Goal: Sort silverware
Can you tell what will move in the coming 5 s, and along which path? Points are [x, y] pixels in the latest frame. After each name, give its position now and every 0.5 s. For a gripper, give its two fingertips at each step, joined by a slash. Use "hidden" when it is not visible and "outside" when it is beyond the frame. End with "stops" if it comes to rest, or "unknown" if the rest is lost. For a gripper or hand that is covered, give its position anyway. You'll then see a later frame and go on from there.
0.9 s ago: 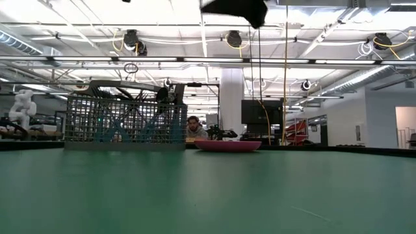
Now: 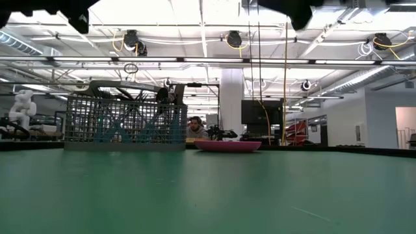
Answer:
robot's left gripper: outside [123, 16]/[120, 8] [114, 30]/[110, 23] [105, 28]/[101, 20] [108, 41]/[103, 34] [107, 52]/[103, 46] [108, 60]/[104, 55] [112, 63]/[109, 59] stops
robot's right gripper: outside/[257, 1] [274, 35]/[270, 49] [289, 53]/[285, 65] [311, 44]/[304, 58] [312, 65]/[305, 76] [314, 83]/[310, 92] [319, 94]/[314, 101] stops

